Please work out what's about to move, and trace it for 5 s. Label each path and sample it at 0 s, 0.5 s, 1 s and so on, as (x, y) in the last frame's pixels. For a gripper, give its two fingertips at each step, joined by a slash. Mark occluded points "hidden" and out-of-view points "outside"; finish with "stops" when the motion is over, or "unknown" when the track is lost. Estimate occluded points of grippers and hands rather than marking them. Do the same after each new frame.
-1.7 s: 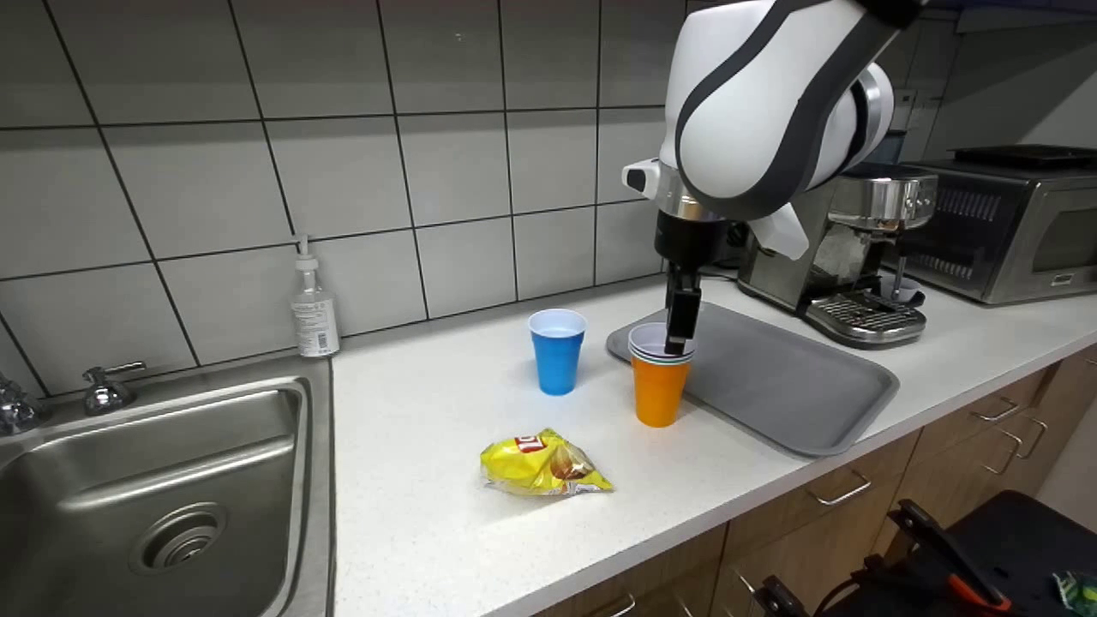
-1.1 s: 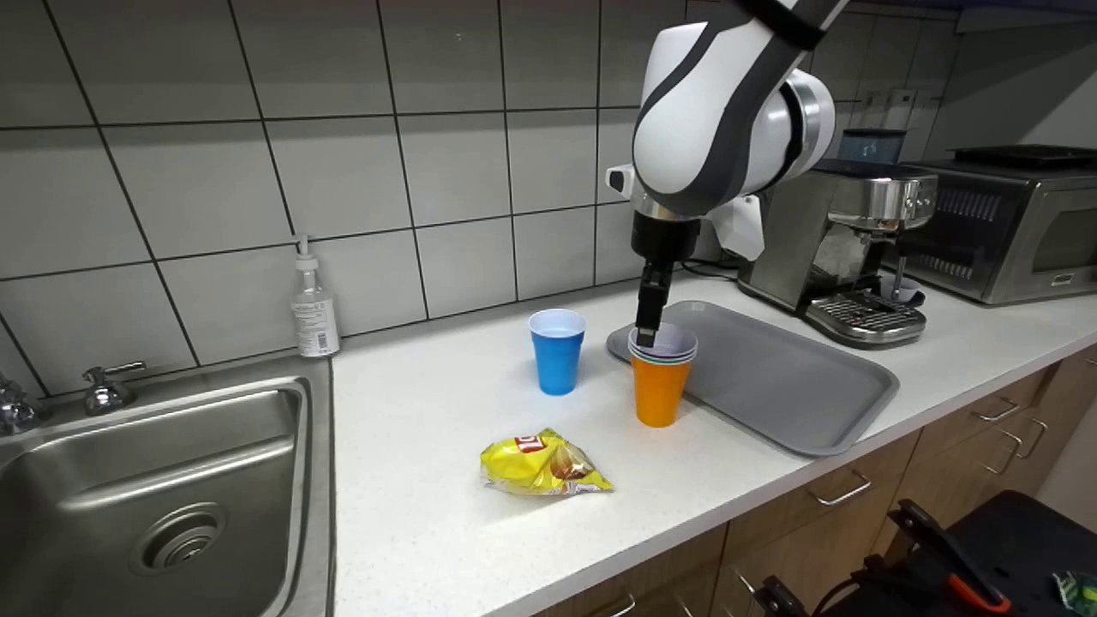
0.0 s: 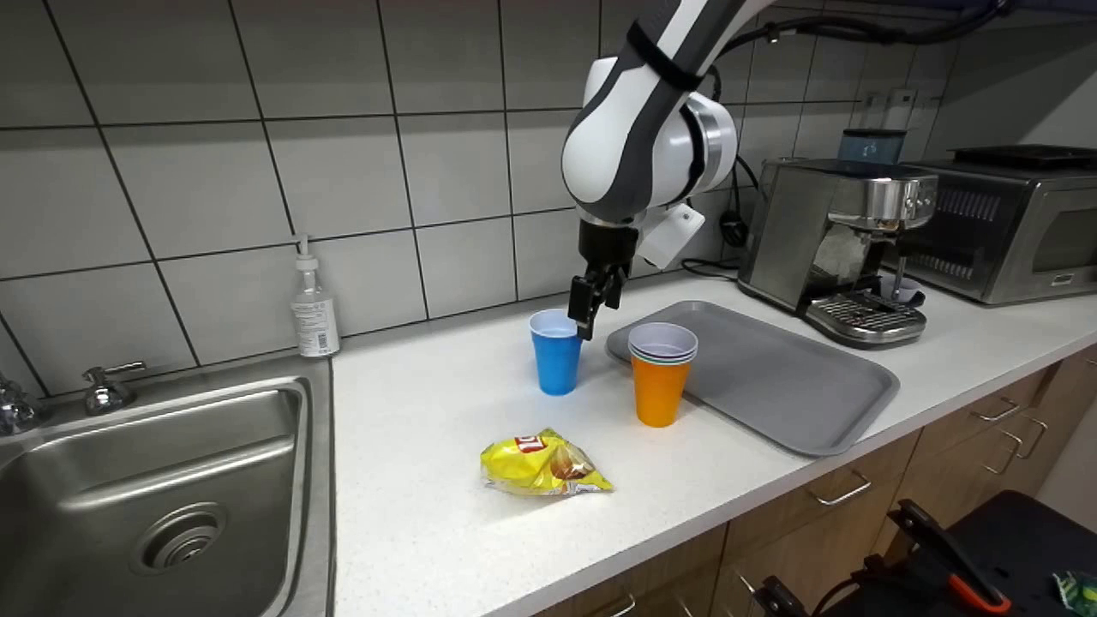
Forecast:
blue plastic cup: (557, 350) (557, 350) (557, 350) (557, 350) (557, 350) (557, 350) (556, 350) (554, 350) (548, 343) (555, 329) (567, 312)
gripper: (609, 308)/(587, 338) (603, 307)/(575, 332) (599, 298)/(568, 321) (599, 303)/(563, 324) (599, 314)/(560, 332) (591, 325)/(565, 337) (579, 332)/(576, 334) (575, 331)/(573, 332) (567, 325)/(565, 326) (565, 313)/(564, 314) (573, 300)/(571, 301)

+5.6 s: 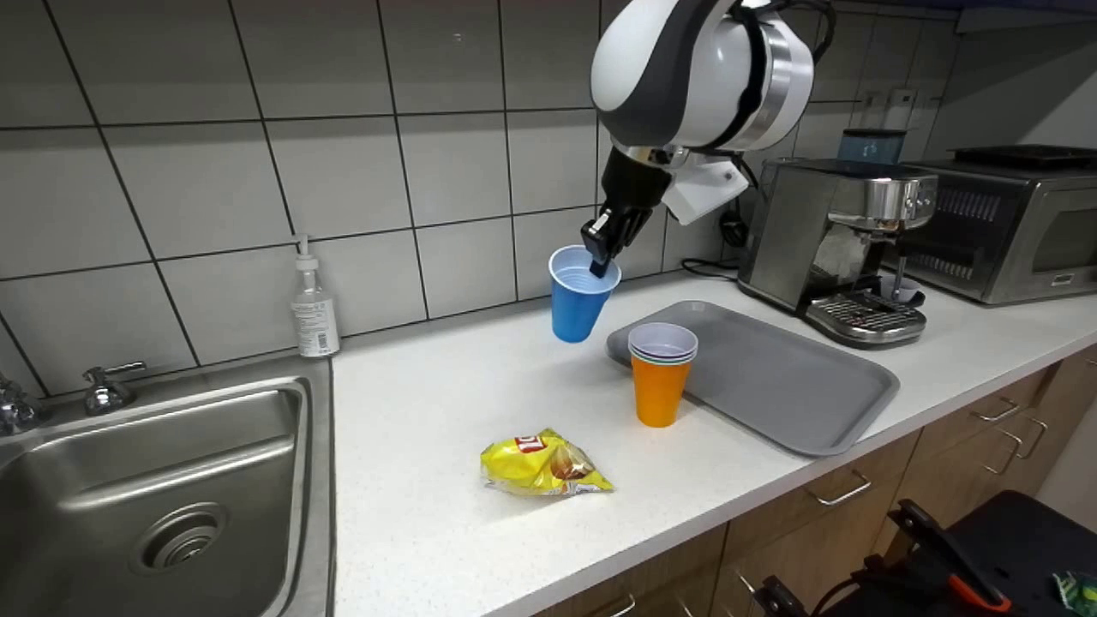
blue plastic cup: (581, 291) (597, 286) (615, 282) (631, 274) (645, 268) (655, 272) (661, 277) (659, 288) (659, 296) (661, 303) (665, 309)
gripper: (598, 272)/(597, 273) (614, 266)/(612, 267) (630, 258)/(629, 260) (646, 255)/(645, 256) (663, 241)/(662, 242) (678, 244)/(676, 245) (680, 253)/(679, 254) (677, 263)/(676, 263) (673, 274)/(671, 275) (676, 278)/(674, 279) (684, 285)/(683, 286)

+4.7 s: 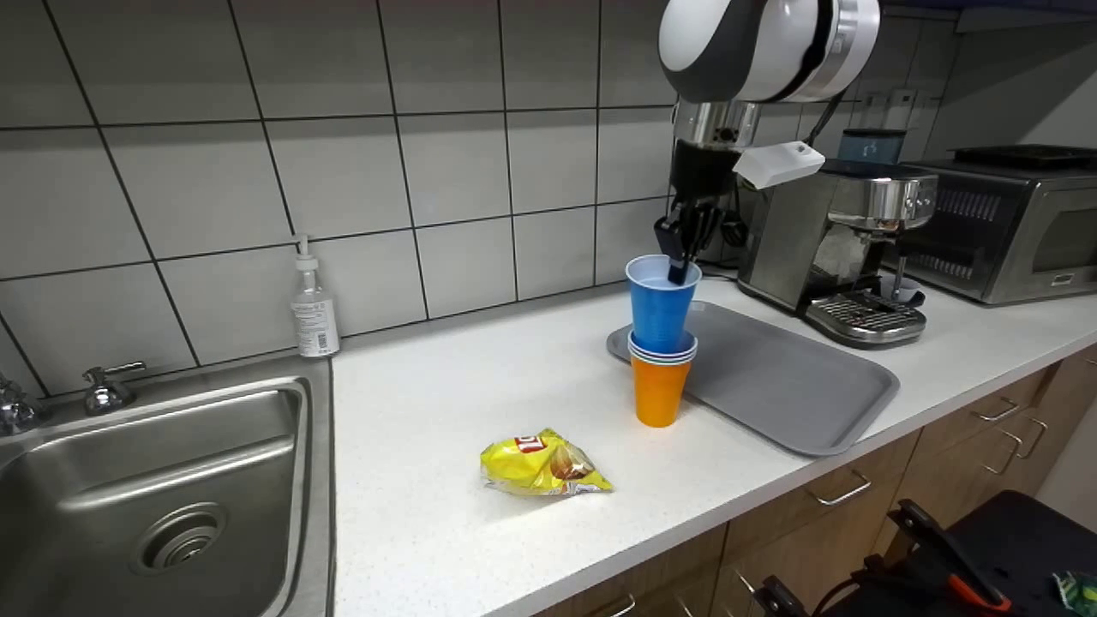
blue plastic cup: (662, 305) (667, 311) (670, 317) (672, 323) (675, 329) (675, 334) (674, 339) (665, 362) stops
gripper: (678, 280)/(677, 281) (687, 286)/(685, 287) (690, 291)/(689, 292) (692, 300)/(691, 300) (695, 307)/(694, 308) (697, 315)/(695, 316) (694, 317)/(692, 318) (699, 311)/(681, 319) (703, 298)/(668, 315) stops

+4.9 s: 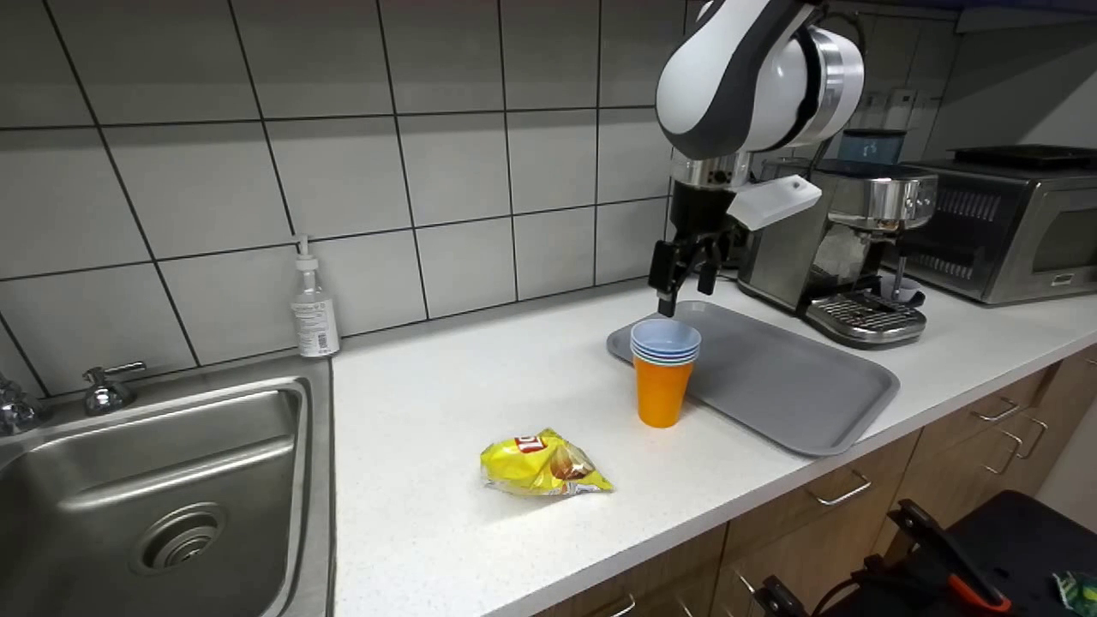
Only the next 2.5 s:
gripper: (702, 292)/(669, 314) (719, 284)/(687, 308) (744, 270)/(714, 295) (764, 256)/(734, 281) stops

